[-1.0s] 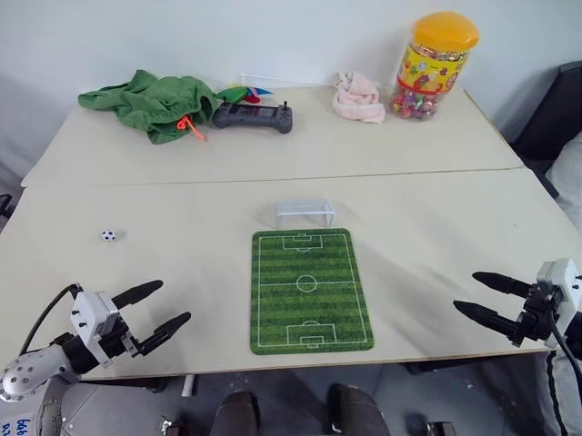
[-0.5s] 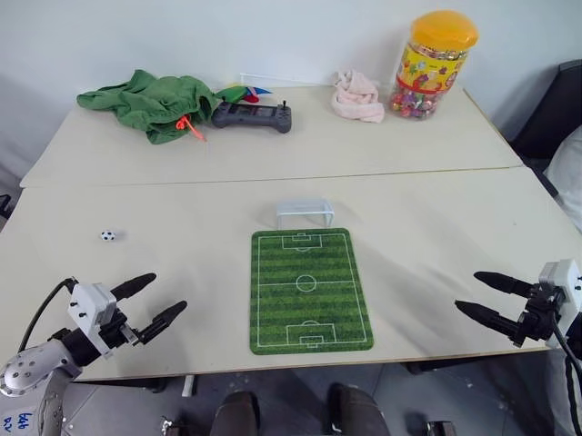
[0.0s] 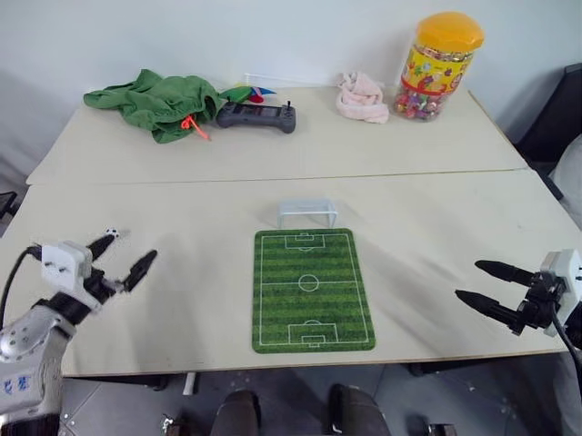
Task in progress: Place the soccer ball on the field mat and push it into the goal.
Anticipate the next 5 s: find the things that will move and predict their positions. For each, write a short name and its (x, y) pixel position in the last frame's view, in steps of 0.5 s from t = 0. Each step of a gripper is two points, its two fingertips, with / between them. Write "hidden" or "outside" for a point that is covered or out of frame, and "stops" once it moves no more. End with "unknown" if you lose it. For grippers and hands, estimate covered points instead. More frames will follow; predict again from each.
small soccer ball: (110, 234) (112, 234) (138, 238) (198, 253) (279, 274) (305, 313) (309, 332) (313, 335) (314, 334) (315, 327) (315, 324)
left gripper: (115, 235)/(156, 252) (95, 219)/(135, 220) (134, 232)/(161, 233) (202, 245)/(216, 250) (290, 263)/(298, 277) (319, 304)/(323, 322) (322, 324)/(326, 343) (326, 326)/(329, 345) (327, 325)/(331, 344) (325, 308)/(335, 352) (323, 295)/(334, 338)
right gripper: (475, 263)/(456, 292) (476, 270)/(456, 298) (480, 271)/(461, 301) (481, 260)/(465, 294) (484, 286)/(476, 330) (475, 310)/(467, 362) (477, 316)/(468, 367) (483, 318)/(475, 367) (486, 315)/(477, 363) (488, 310)/(476, 355) (491, 307)/(480, 351)

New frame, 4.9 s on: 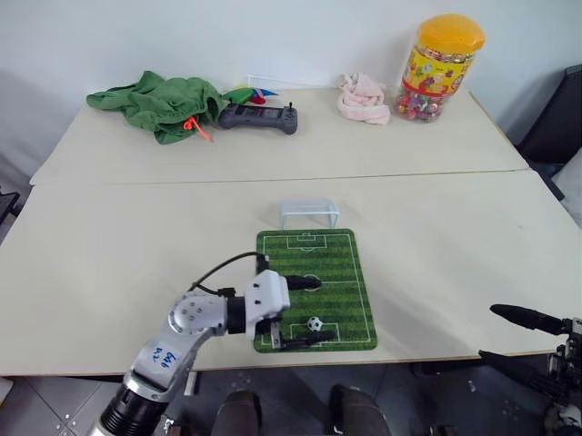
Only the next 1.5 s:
small soccer ball: (315, 324) (315, 324) (315, 324) (317, 237)
left gripper: (321, 283)/(335, 335) (329, 342)/(332, 352) (329, 335)/(331, 343) (313, 242)/(316, 248)
right gripper: (490, 308)/(478, 352) (494, 303)/(486, 349) (497, 310)/(486, 353) (503, 262)/(483, 302)

